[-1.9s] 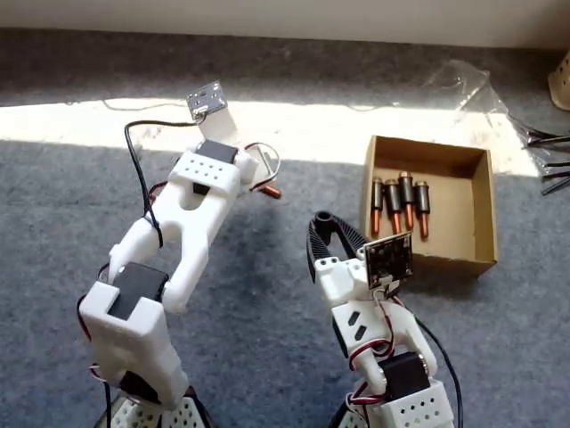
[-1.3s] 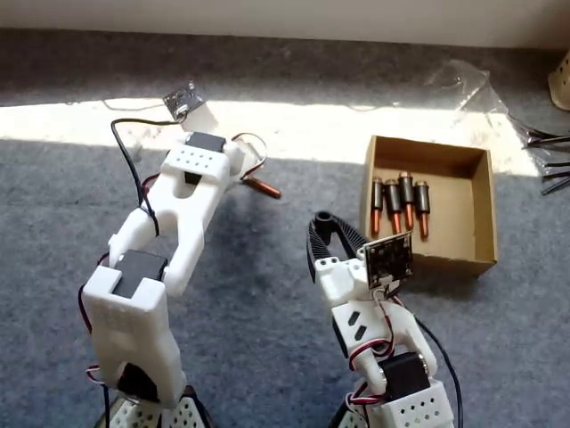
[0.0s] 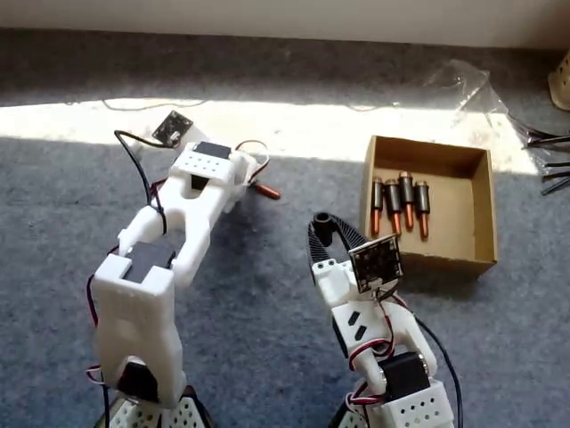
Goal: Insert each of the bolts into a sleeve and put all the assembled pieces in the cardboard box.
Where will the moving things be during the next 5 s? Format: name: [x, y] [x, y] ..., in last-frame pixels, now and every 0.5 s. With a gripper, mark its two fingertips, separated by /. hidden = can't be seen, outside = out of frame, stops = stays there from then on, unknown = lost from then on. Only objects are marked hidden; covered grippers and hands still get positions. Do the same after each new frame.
copper-colored bolt: [253, 183] [253, 183] [253, 183] [251, 187] [246, 196] [241, 201] [235, 208] [228, 220] [223, 230] hidden hidden
left gripper: [224, 193]/[243, 167] [226, 192]/[244, 167] [226, 192]/[242, 169] [227, 192]/[240, 174] [228, 191]/[238, 182] [229, 193]/[241, 188] [229, 196]/[242, 196] [224, 207]/[238, 210] [220, 216]/[234, 221] stops

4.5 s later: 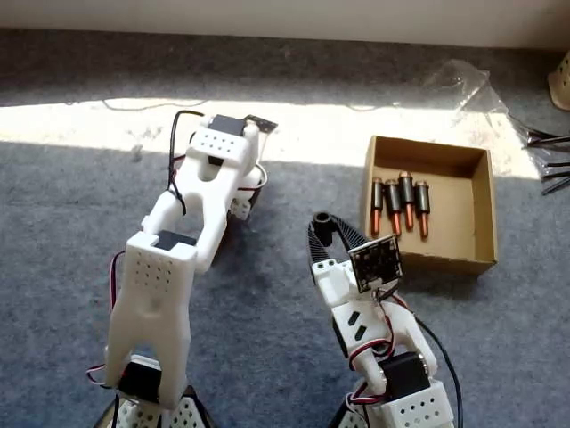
copper-colored bolt: hidden hidden [227, 204] [214, 188] [208, 177] [207, 170] [205, 162] [221, 164] [253, 179] [259, 191] [260, 198]
black cylindrical sleeve: [323, 228] [323, 228] [323, 228] [312, 234] [300, 236] [286, 236] [272, 236] stops
left gripper: [218, 216]/[232, 220] [219, 214]/[232, 218] [225, 186]/[239, 192] [213, 167]/[228, 173] [204, 157]/[222, 162] [197, 152]/[219, 155] [191, 147]/[215, 148] [203, 150]/[230, 150] [235, 167]/[263, 167] [245, 180]/[270, 181] [245, 186]/[270, 187]
right gripper: [312, 225]/[332, 218] [312, 225]/[332, 218] [312, 225]/[332, 218] [301, 230]/[321, 223] [288, 233]/[308, 225] [273, 234]/[294, 224] [259, 235]/[280, 224] stops

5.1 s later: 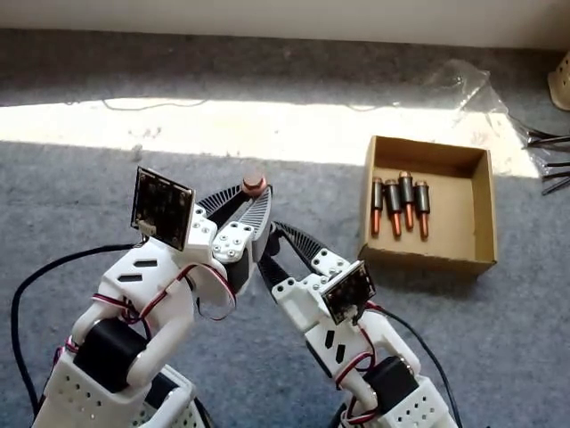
copper-colored bolt: [260, 200] [261, 204] [262, 211] [265, 226] [265, 228] [270, 237] [277, 234] [287, 229] [330, 214] [407, 223] [426, 203]
black cylindrical sleeve: [269, 237] [269, 238] [269, 238] hidden hidden [270, 239] [277, 235] [287, 230] [330, 215] [407, 224] [426, 200]
left gripper: [245, 187]/[270, 188] [246, 191]/[271, 193] [248, 199]/[273, 201] [253, 215]/[277, 219] [248, 211]/[281, 219] [229, 205]/[286, 222] [174, 190]/[240, 200] [97, 195]/[118, 195] [91, 207]/[96, 207] [146, 249]/[152, 249] [150, 261]/[156, 261]
right gripper: [256, 236]/[277, 225] [256, 237]/[277, 225] [255, 238]/[277, 226] [255, 240]/[276, 228] [256, 239]/[277, 227] [257, 238]/[279, 226] [264, 232]/[287, 221] [274, 226]/[297, 217] [318, 208]/[341, 203] [396, 217]/[420, 216] [414, 195]/[437, 195]

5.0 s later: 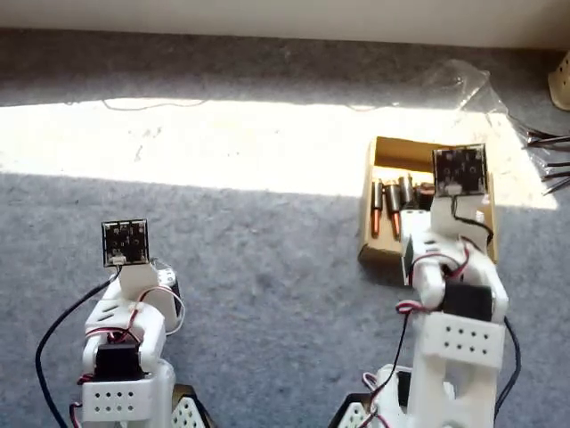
copper-colored bolt: [426, 203] [439, 203] [440, 212] [439, 214] hidden hidden hidden [436, 213] stops
black cylindrical sleeve: [426, 200] [439, 195] [440, 202] hidden hidden hidden hidden [436, 204] stops
left gripper: [150, 261]/[156, 261] [150, 264]/[156, 264] [150, 273]/[156, 273] [150, 273]/[156, 273] [151, 276]/[157, 276] [154, 282]/[160, 282] [155, 285]/[161, 285] [155, 285]/[161, 285] [155, 285]/[161, 285] [155, 290]/[162, 290] [156, 297]/[162, 297]
right gripper: [414, 195]/[437, 195] [430, 194]/[450, 195] [431, 203]/[449, 204] [429, 205]/[450, 205] [427, 192]/[450, 192] [426, 168]/[450, 168] [423, 169]/[445, 167] [417, 204]/[429, 203] [406, 229]/[413, 227] [391, 251]/[398, 250] [383, 276]/[390, 276]

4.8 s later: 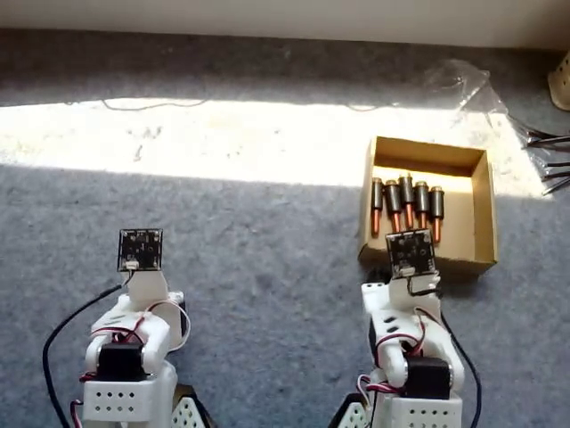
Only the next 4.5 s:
right gripper: [383, 270]/[390, 269] [382, 285]/[389, 286] [375, 296]/[382, 296] [372, 300]/[379, 300] stops

